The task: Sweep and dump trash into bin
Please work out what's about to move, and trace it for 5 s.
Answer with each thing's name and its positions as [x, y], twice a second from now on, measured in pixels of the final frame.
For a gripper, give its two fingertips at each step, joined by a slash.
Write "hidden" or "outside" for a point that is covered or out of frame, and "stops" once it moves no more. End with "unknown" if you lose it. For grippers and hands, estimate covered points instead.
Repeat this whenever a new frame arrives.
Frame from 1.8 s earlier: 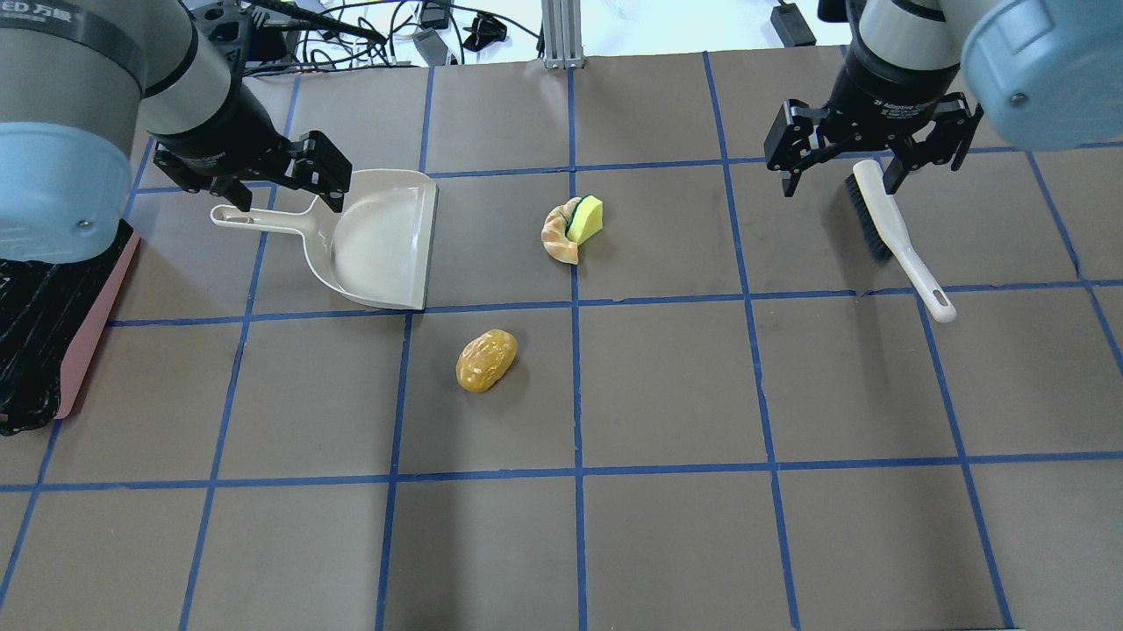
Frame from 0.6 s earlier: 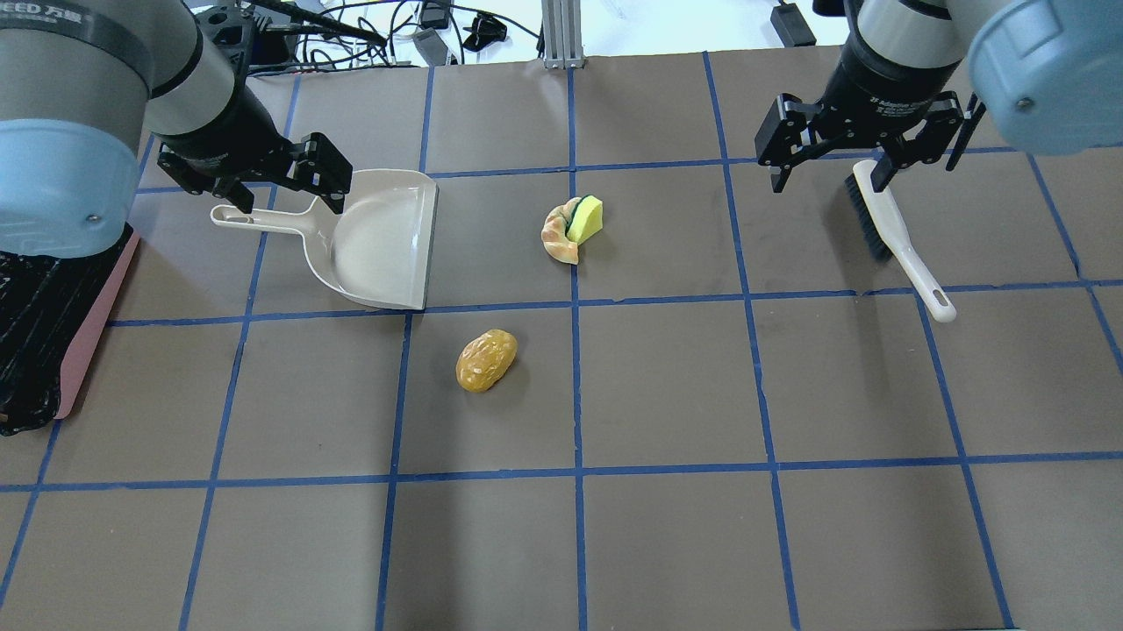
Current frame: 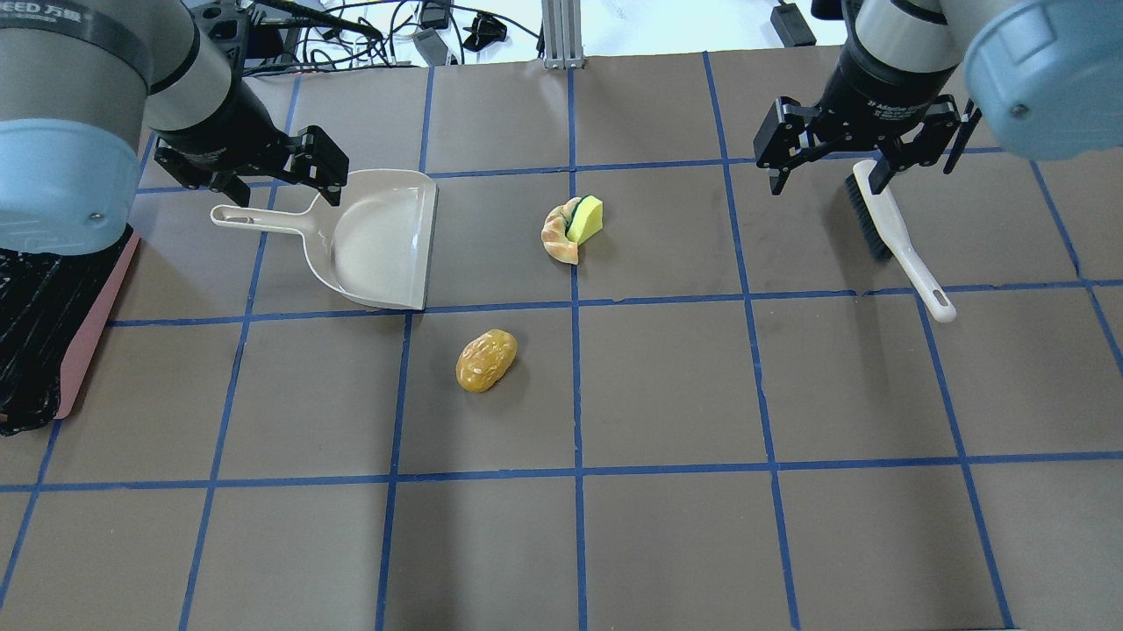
robot's left gripper: [253, 202]/[336, 200] [186, 206]/[275, 211] [146, 214]/[238, 215] [97, 238]/[184, 215] [126, 229]/[184, 181] [175, 222]/[204, 167] [204, 192]/[210, 139] [218, 195]/[223, 143] [226, 234]/[239, 189] stops
robot's right gripper: [776, 188]/[867, 189] [775, 189]/[866, 189] [777, 190]/[867, 190] [804, 190]/[892, 183] [860, 204]/[943, 200] [902, 228]/[977, 219] [908, 260]/[974, 248] [897, 278]/[962, 265] [892, 289]/[955, 278] stops

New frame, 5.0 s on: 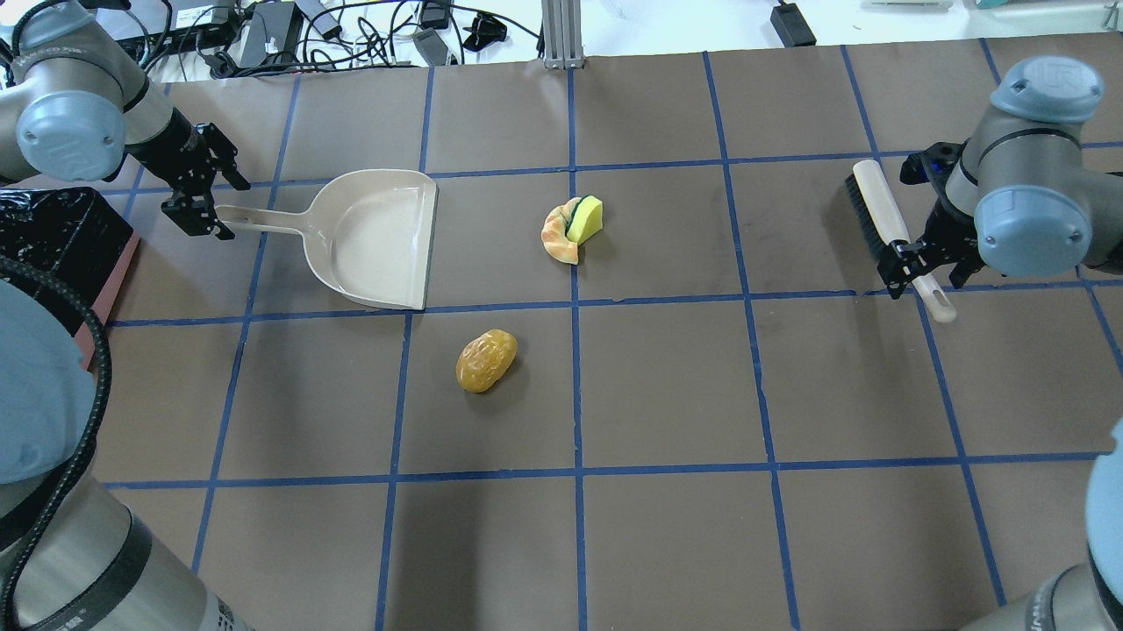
beige dustpan: [358, 237] [358, 237] [358, 237] [360, 243] [376, 220] [393, 195] [433, 186] [453, 198] [467, 209] [479, 216] [491, 221]
white hand brush with black bristles: [895, 231] [895, 231] [895, 231] [893, 230] [871, 216] [847, 202] [791, 210] [739, 217] [696, 227] [659, 243] [617, 255]
robot's left gripper: [230, 237]/[244, 191] [240, 245]/[254, 203] [248, 246]/[258, 216] [253, 240]/[259, 222] [271, 221]/[277, 203] [282, 193]/[287, 175] [326, 181]/[329, 165] [352, 182]/[355, 166] [363, 208]/[366, 192] [378, 209]/[381, 193] [388, 220]/[390, 204]
robot's right gripper: [893, 294]/[950, 285] [892, 291]/[945, 283] [897, 292]/[937, 286] [908, 289]/[926, 286] [914, 275]/[932, 273] [868, 249]/[887, 248] [794, 267]/[813, 265] [739, 264]/[757, 262] [702, 280]/[720, 279] [667, 298]/[685, 298] [613, 309]/[631, 310]

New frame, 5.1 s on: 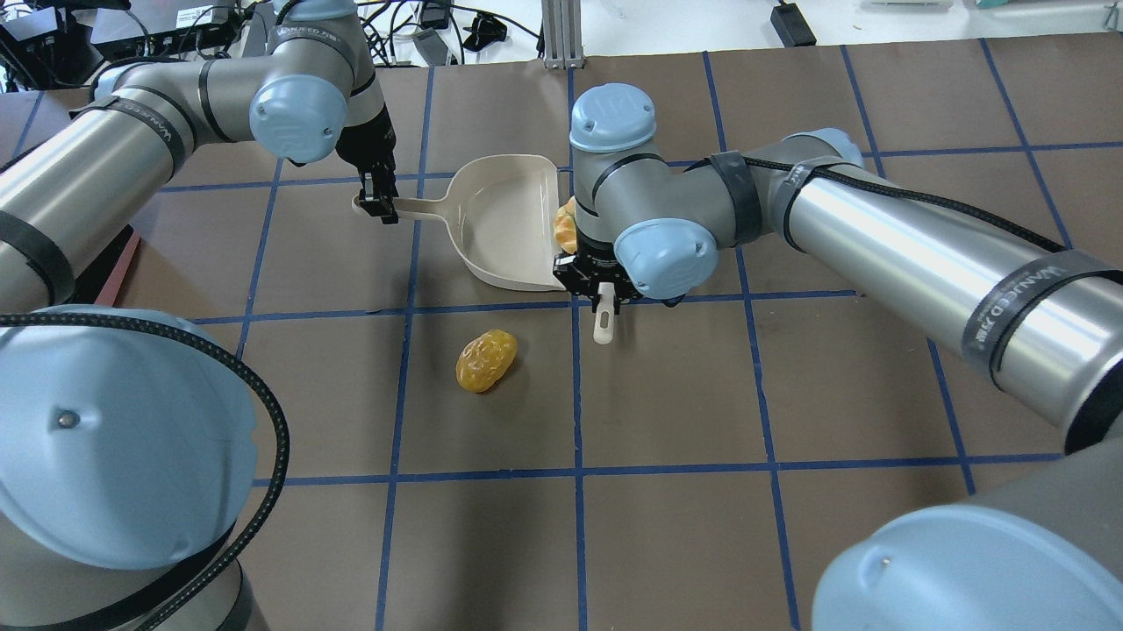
beige dustpan: [495, 221] [505, 220] [515, 222] [531, 218] [527, 206] [479, 181] [416, 209] [365, 263] [339, 306] [344, 332] [365, 349]
white hand brush with black bristles: [602, 256] [560, 250] [562, 246] [603, 224] [645, 213] [689, 242] [674, 310] [634, 361] [604, 386] [599, 385] [585, 388]
yellow-green sponge: hidden hidden hidden hidden [554, 190] [504, 165] [445, 191] [395, 246] [365, 290] [366, 316] [385, 334]
croissant: [572, 228] [533, 226] [534, 226] [548, 225] [544, 217] [495, 196] [431, 223] [378, 279] [349, 318] [352, 343] [373, 360]
robot's left gripper: [392, 222]/[393, 206] [403, 220]/[404, 204] [416, 224]/[419, 208] [435, 227]/[439, 210] [426, 215]/[429, 197] [373, 197]/[376, 180] [296, 210]/[302, 191] [245, 263]/[254, 243] [217, 307]/[224, 286] [214, 340]/[220, 318] [242, 356]/[246, 335]
robot's right gripper: [597, 309]/[615, 310] [549, 303]/[566, 305] [552, 300]/[569, 303] [593, 280]/[611, 281] [642, 269]/[662, 269] [682, 303]/[704, 303] [667, 372]/[689, 373] [626, 413]/[648, 415] [596, 438]/[616, 439] [593, 434]/[614, 436] [575, 437]/[596, 439]

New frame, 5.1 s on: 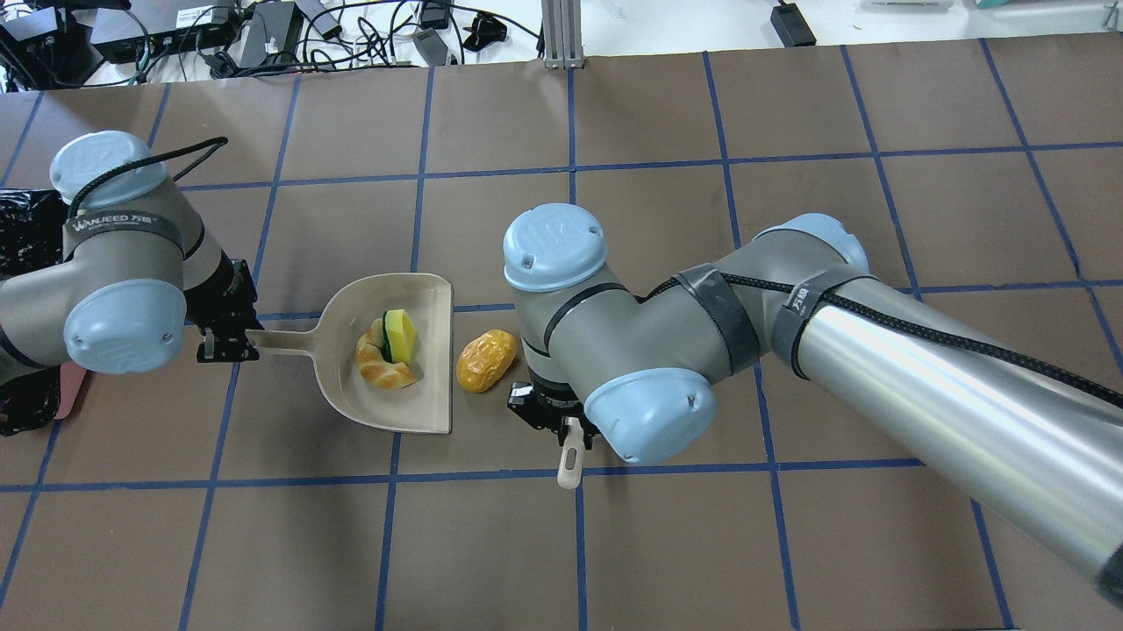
beige dustpan: [374, 352] [389, 351] [410, 345] [431, 332] [448, 314] [450, 291] [425, 258] [366, 212] [297, 190] [192, 192] [99, 200]
white hand brush with black bristles: [577, 391] [536, 388] [490, 378] [476, 365] [518, 333] [600, 278] [708, 223] [847, 168] [882, 162] [875, 168] [890, 186]
yellow-green sponge: [395, 337] [412, 337] [423, 337] hidden hidden hidden [422, 238] [364, 194] [296, 171] [196, 173] [104, 180]
croissant: [382, 363] [398, 363] [412, 361] hidden hidden hidden [424, 270] [367, 227] [299, 208] [197, 211] [104, 217]
golden-brown potato: [486, 359] [485, 359] hidden hidden [481, 272] [481, 249] [455, 216] [397, 170] [329, 147] [231, 150] [141, 156]
robot's left gripper: [253, 358]/[257, 336] [272, 358]/[275, 337] [295, 356]/[297, 335] [315, 346]/[317, 325] [342, 324]/[346, 304] [354, 307]/[358, 287] [318, 280]/[322, 259] [261, 241]/[264, 220] [180, 221]/[185, 201] [71, 223]/[78, 203] outside
robot's right gripper: [567, 441]/[587, 443] [519, 440]/[539, 443] [468, 439]/[487, 442] [438, 427]/[458, 431] [481, 405]/[501, 407] [578, 355]/[600, 355] [695, 278]/[717, 278] [857, 224]/[878, 223] [889, 222]/[909, 221] [878, 220]/[897, 220] [901, 241]/[920, 239]

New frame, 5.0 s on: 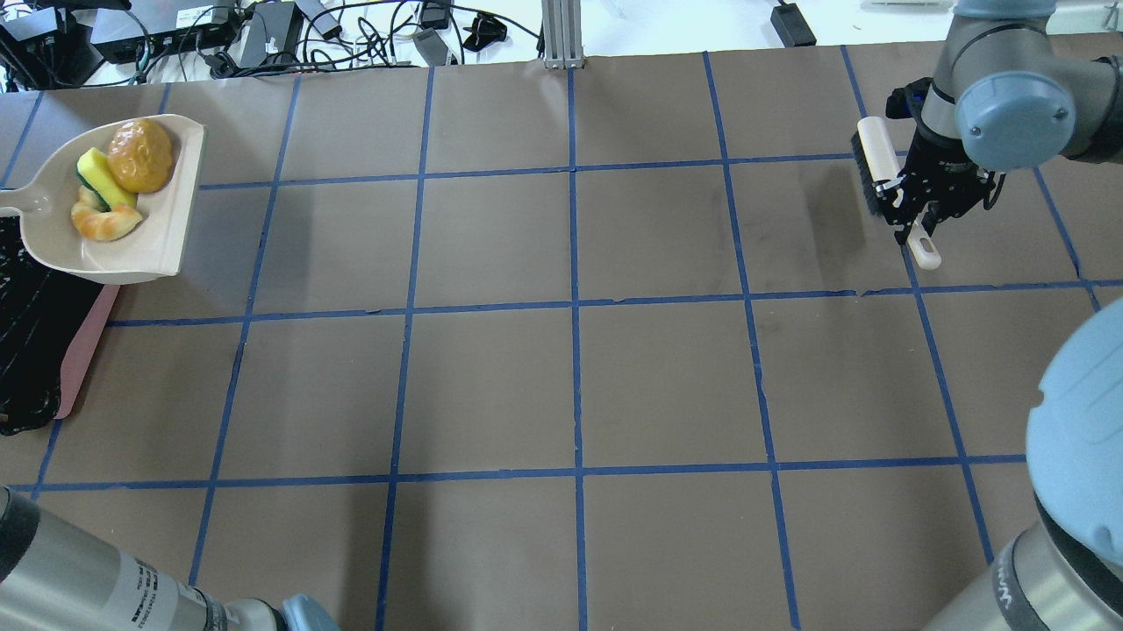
beige dustpan: [98, 200] [26, 211] hidden hidden hidden hidden [0, 202] hidden hidden hidden [0, 196]
white hand brush with black bristles: [890, 186] [898, 212] stops
yellow-green sponge: [104, 181] [30, 195] hidden hidden hidden hidden hidden hidden [39, 282] stops
croissant: [104, 217] [28, 229] hidden hidden hidden hidden hidden hidden hidden hidden hidden
golden-brown potato: [140, 156] [65, 167] hidden hidden hidden hidden hidden [19, 244] hidden hidden hidden
robot's right gripper: [901, 241]/[920, 240] [912, 270]/[932, 269] [911, 276]/[929, 274] [908, 280]/[927, 279] [909, 277]/[927, 274] [911, 265]/[929, 263] [910, 265]/[928, 263] [902, 272]/[920, 270] stops

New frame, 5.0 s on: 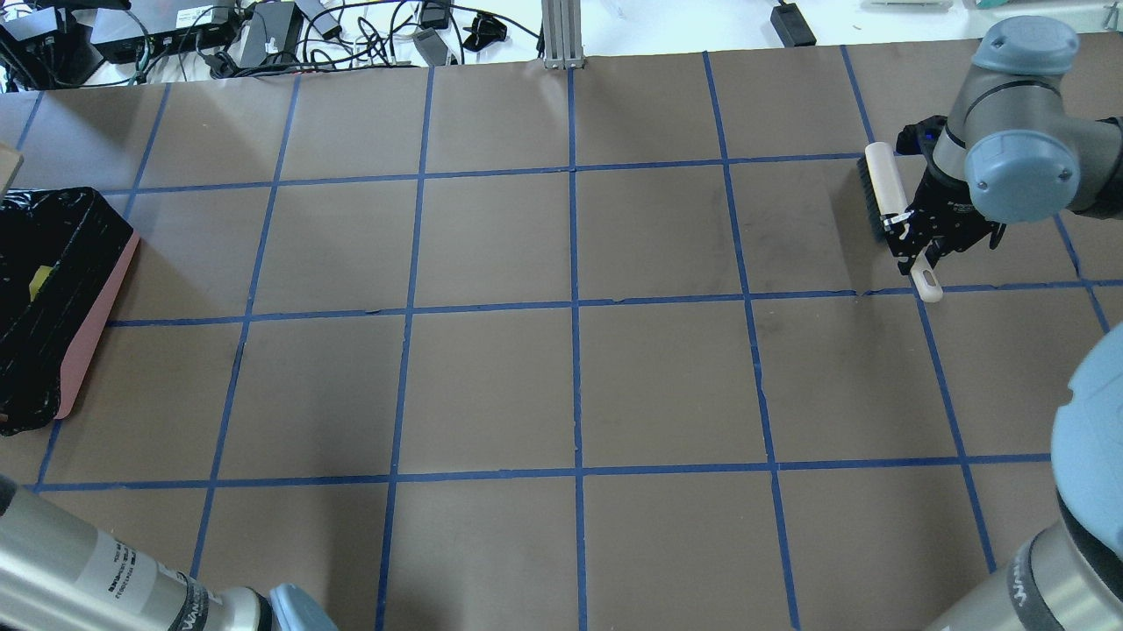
beige dustpan: [0, 196] [3, 207] [102, 198] [231, 190] [286, 196] [330, 206] [357, 222] stops
robot's left gripper: outside outside outside [111, 188]/[120, 170] [187, 197]/[193, 180] [224, 205]/[230, 188] [252, 220]/[258, 203] [250, 225]/[255, 208] [250, 225]/[255, 207] [249, 231]/[256, 208] [234, 225]/[245, 186]
robot's right gripper: [903, 271]/[922, 270] [900, 265]/[931, 264] [896, 235]/[959, 231] [891, 186]/[967, 181] [867, 157]/[948, 150] [869, 159]/[952, 152] [851, 160]/[934, 151] [815, 162]/[901, 151] [793, 175]/[881, 167] [777, 184]/[865, 180] [763, 177]/[850, 173]

